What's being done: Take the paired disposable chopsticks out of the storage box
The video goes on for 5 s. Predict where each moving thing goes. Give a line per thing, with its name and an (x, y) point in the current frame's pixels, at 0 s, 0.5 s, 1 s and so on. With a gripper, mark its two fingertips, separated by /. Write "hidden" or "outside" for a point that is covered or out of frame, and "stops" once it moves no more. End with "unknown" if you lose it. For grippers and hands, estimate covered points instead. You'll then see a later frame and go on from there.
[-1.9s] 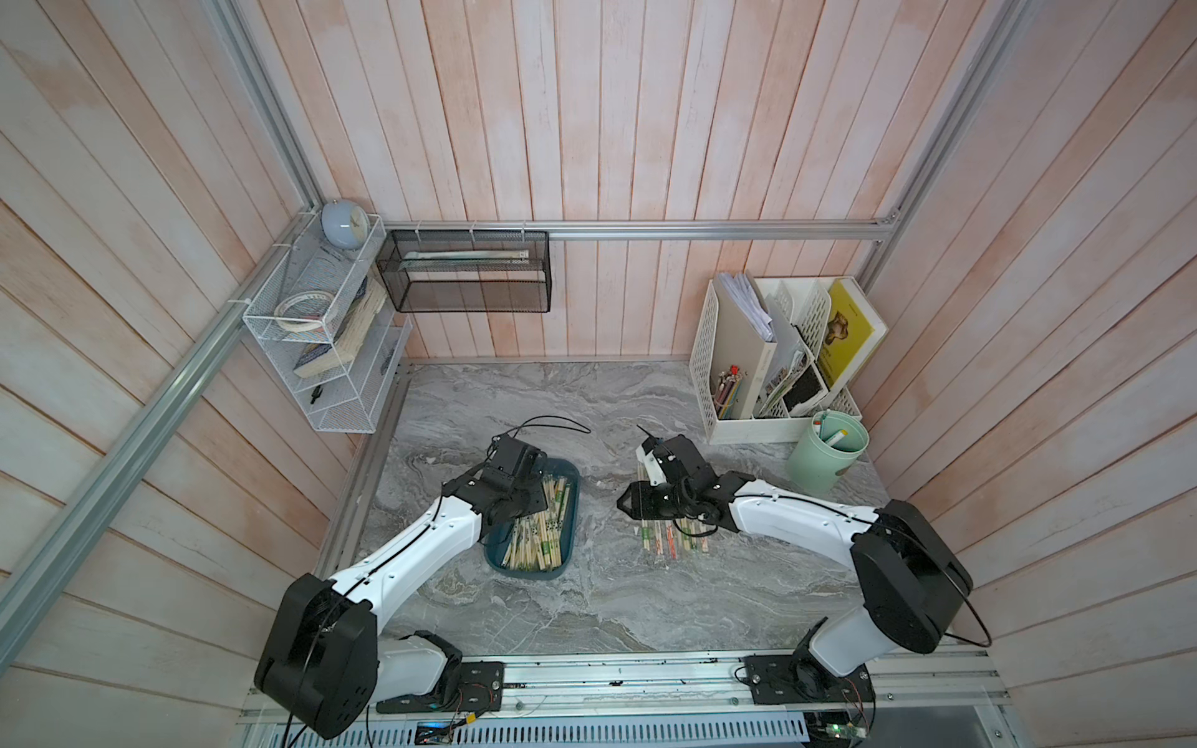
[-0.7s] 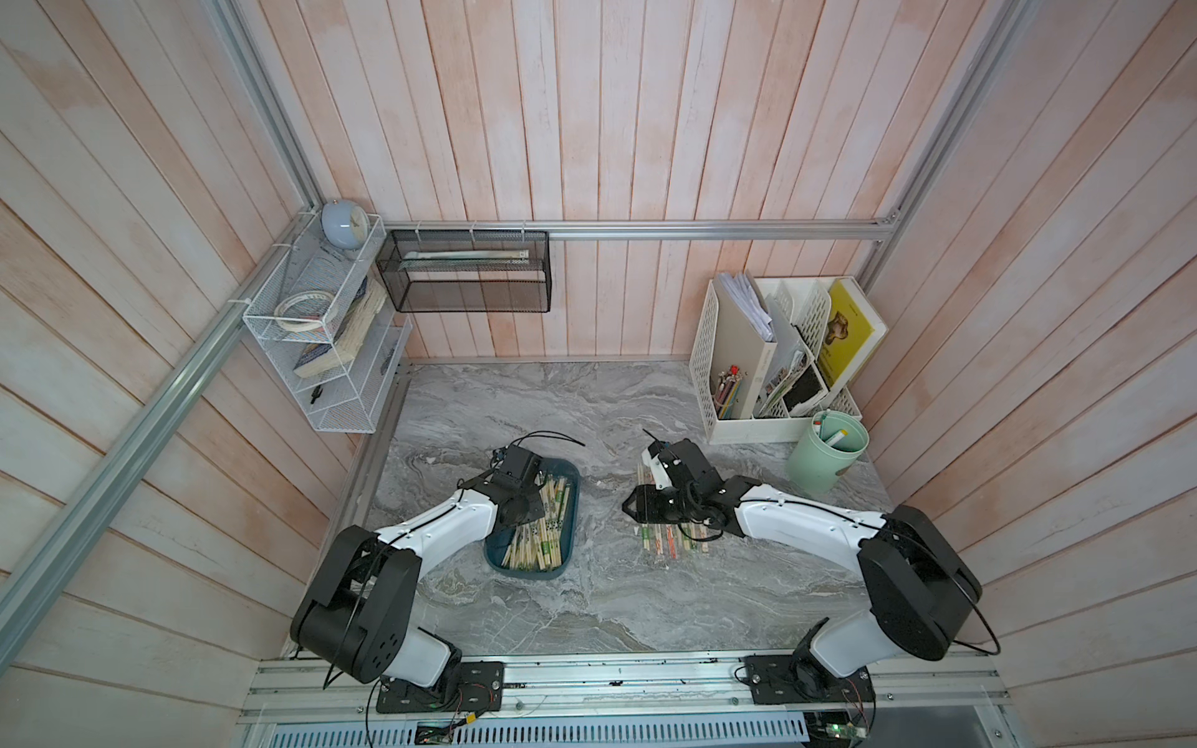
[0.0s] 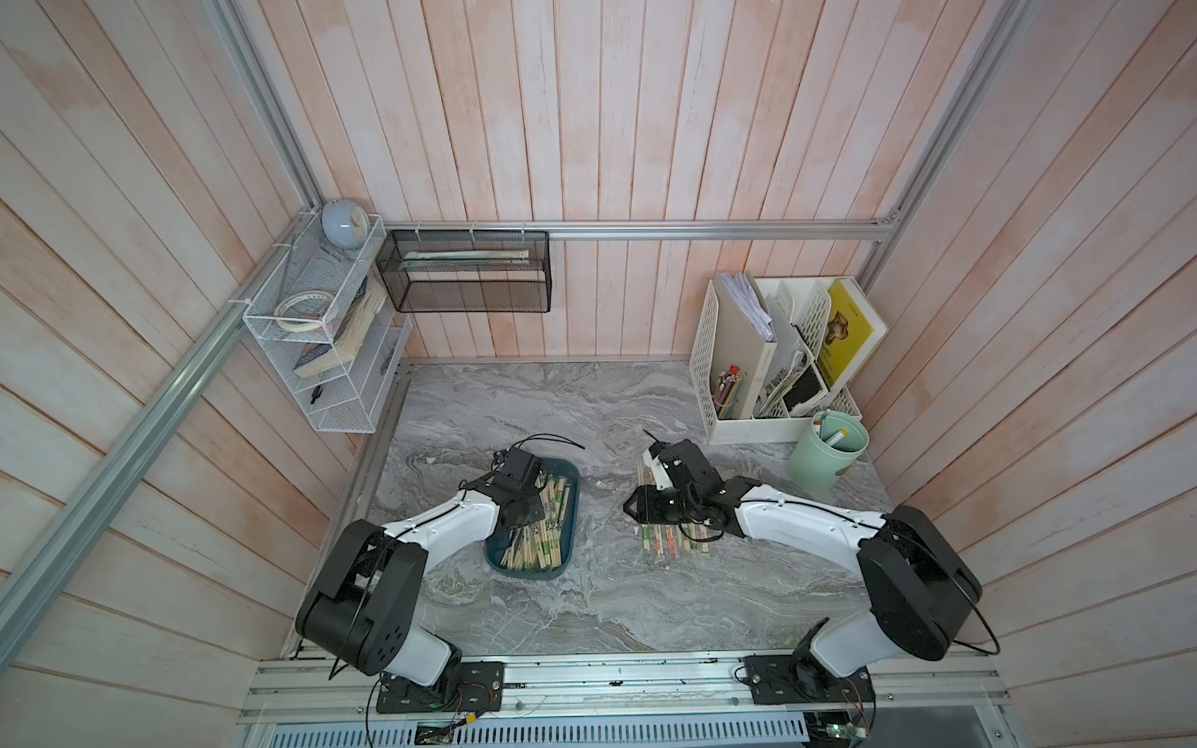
wrapped chopstick pair: (522, 520) (525, 512) (532, 494) (586, 484) (614, 485) (626, 493) (638, 499) stops
robot's left gripper: (521, 512)/(526, 511) (521, 513)/(523, 512) (530, 480)/(531, 480) (587, 464)/(589, 464) (624, 479)/(626, 479) (634, 490)/(636, 490) (630, 492)/(636, 491) (619, 488)/(642, 484) (559, 465)/(589, 456) (522, 492)/(553, 481) (532, 502)/(546, 497)
robot's right gripper: (624, 508)/(641, 509) (625, 507)/(642, 508) (628, 502)/(645, 503) (652, 493)/(669, 497) (668, 517)/(687, 521) (671, 521)/(691, 525) (671, 520)/(691, 524) (669, 521)/(690, 525) (648, 509)/(675, 513) (618, 508)/(647, 510) (614, 510)/(643, 511)

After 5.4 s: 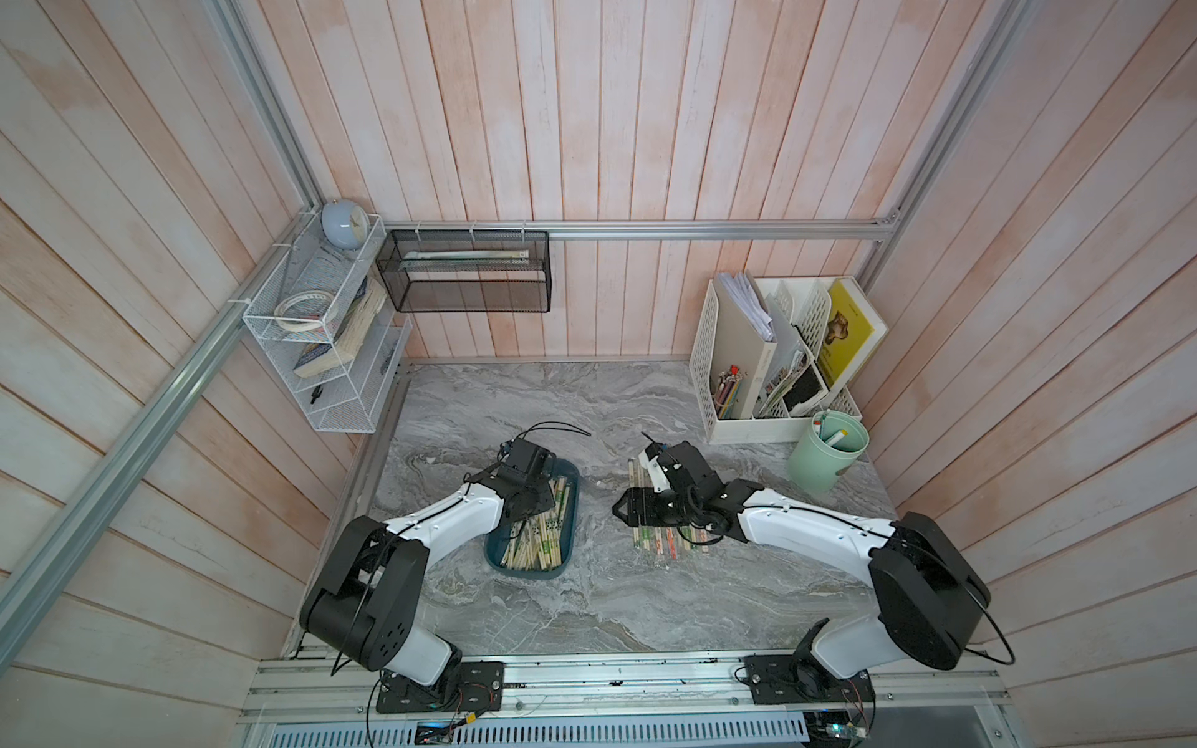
wrapped chopstick pair: (527, 522) (527, 522) (527, 522) (527, 522) (526, 520) (524, 513) (525, 496) (566, 484) (610, 487) (625, 497) (627, 504)
robot's left gripper: (533, 502)/(542, 498) (534, 503)/(543, 500) (536, 504)/(545, 501) (538, 502)/(544, 500) (539, 501)/(543, 500) (537, 498)/(541, 497) (539, 477)/(543, 475) (565, 450)/(569, 449) (610, 469)/(615, 468) (623, 481)/(627, 481) (621, 482)/(631, 480)
robot's right gripper: (614, 510)/(642, 511) (614, 510)/(642, 511) (615, 512)/(643, 513) (616, 515)/(645, 516) (617, 515)/(645, 516) (617, 515)/(645, 516) (617, 515)/(645, 516) (621, 511)/(650, 512) (651, 525)/(679, 529) (657, 528)/(686, 531) (661, 531)/(689, 535)

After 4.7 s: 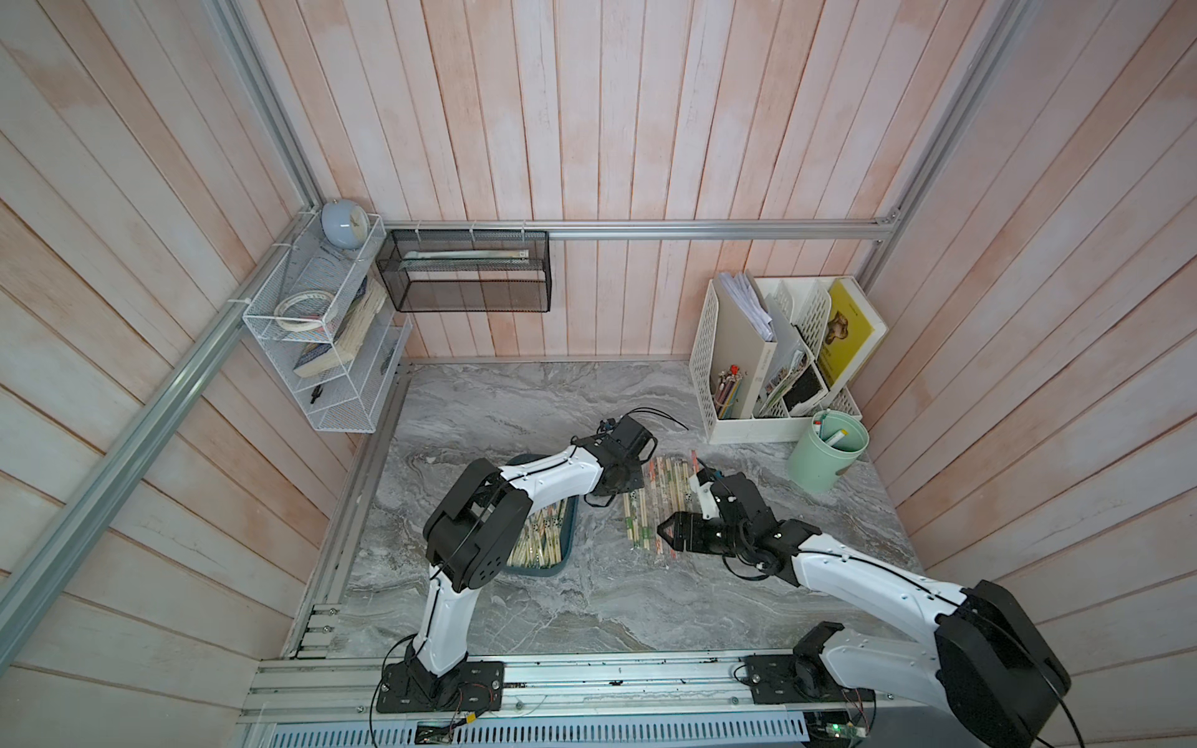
wrapped chopstick pair: (537, 522) (537, 522) (537, 522) (537, 522) (537, 522) (537, 522) (537, 522) (537, 521) (537, 511) (539, 496) (546, 479)
robot's left gripper: (622, 482)/(628, 481) (620, 482)/(632, 480) (572, 463)/(589, 458) (531, 484)/(549, 477) (536, 503)/(549, 498) (538, 510)/(550, 505) (541, 510)/(551, 506) (543, 506)/(548, 505) (542, 501)/(545, 500) (540, 476)/(543, 475) (551, 451)/(554, 451)
robot's right gripper: (659, 530)/(687, 533) (661, 532)/(689, 535) (655, 530)/(683, 534) (630, 514)/(657, 518) (621, 518)/(649, 520) (620, 519)/(648, 520) (621, 520)/(649, 521) (622, 519)/(650, 520) (624, 520)/(652, 521) (629, 518)/(656, 520) (637, 513)/(665, 516)

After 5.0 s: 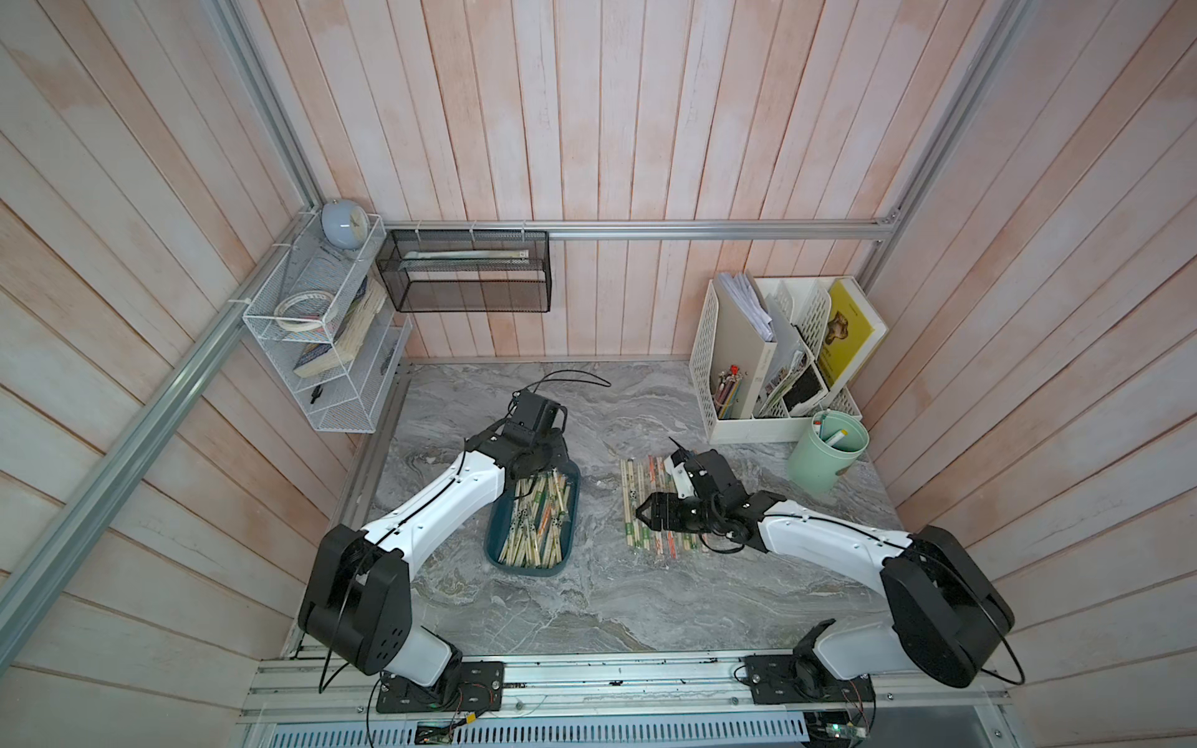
wrapped chopstick pair: (546, 479) (597, 482) (614, 490) (617, 497) stops
robot's left gripper: (551, 451)/(554, 451) (597, 461)/(600, 461) (616, 469)/(618, 468) (617, 483)/(619, 482) (616, 486)/(623, 484) (613, 485)/(624, 483) (573, 473)/(587, 469) (538, 487)/(553, 482) (541, 494)/(553, 490) stops

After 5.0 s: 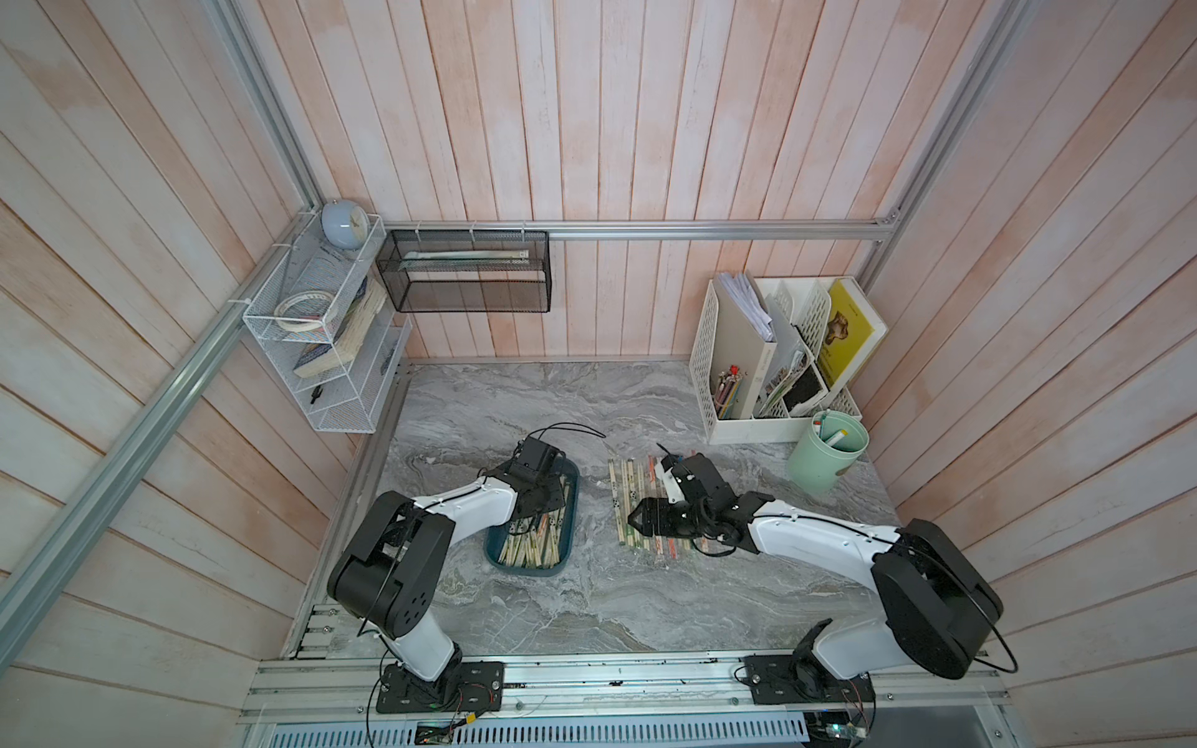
wrapped chopstick pair: (533, 524) (533, 524) (533, 524) (533, 524) (533, 523) (531, 520) (536, 503) (577, 490) (604, 498) stops
robot's left gripper: (546, 500)/(554, 498) (548, 498)/(551, 497) (542, 493)/(544, 492) (539, 493)/(542, 492) (538, 499)/(544, 497) (540, 499)/(541, 499) (536, 476)/(538, 476) (585, 458)/(587, 458) (605, 474)/(606, 474) stops
robot's right gripper: (629, 520)/(657, 522) (628, 517)/(655, 519) (628, 517)/(655, 519) (628, 517)/(655, 519) (627, 517)/(655, 519) (627, 517)/(655, 519) (628, 517)/(655, 519) (638, 509)/(665, 512) (652, 515)/(681, 519) stops

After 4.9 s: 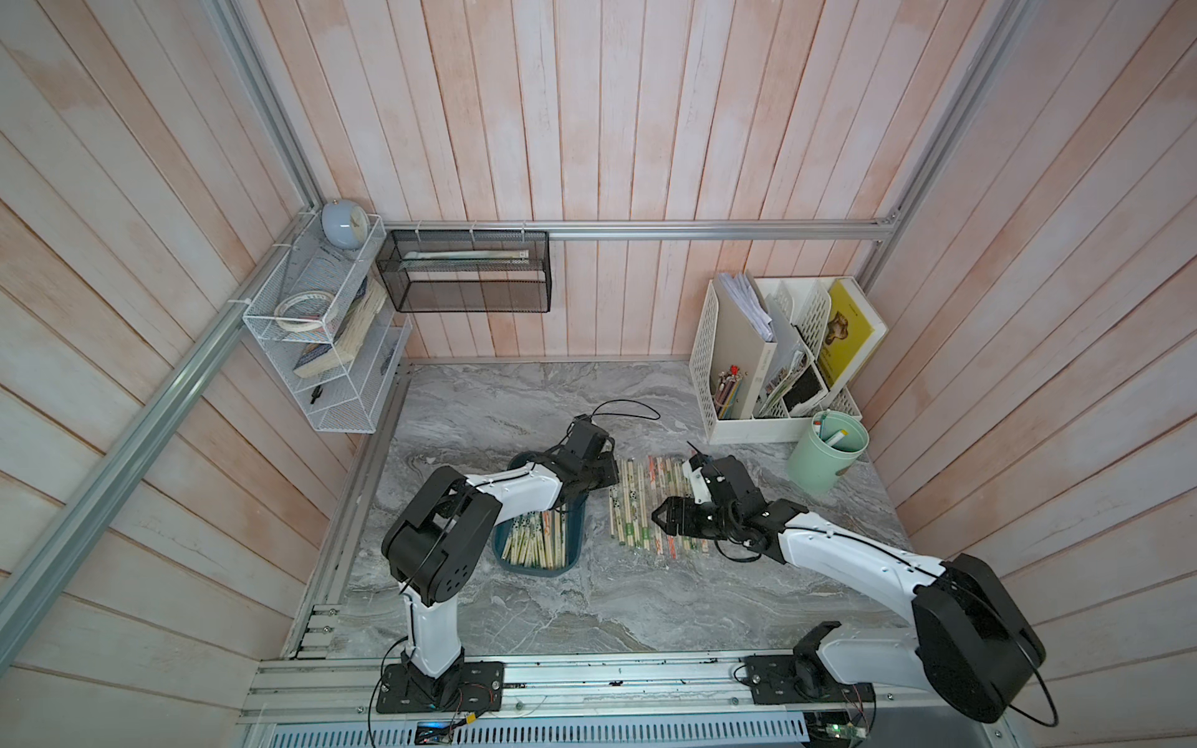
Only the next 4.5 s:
teal storage box: (541, 514) (539, 514) (539, 514) (522, 520) (529, 519) (533, 520) (515, 533) (498, 546) stops
robot's left gripper: (610, 470)/(612, 470) (609, 471)/(611, 471) (619, 483)/(621, 483) (597, 478)/(599, 478) (606, 476)/(609, 475) (595, 477)/(617, 472) (558, 469)/(596, 458) (521, 482)/(560, 465) (491, 495)/(529, 470) (497, 488)/(533, 465)
robot's right gripper: (653, 516)/(682, 520) (653, 516)/(681, 520) (653, 516)/(682, 520) (653, 516)/(681, 520) (653, 516)/(681, 520) (653, 516)/(681, 520) (648, 517)/(676, 521) (625, 522)/(654, 522) (619, 519)/(648, 519) (597, 504)/(624, 503)

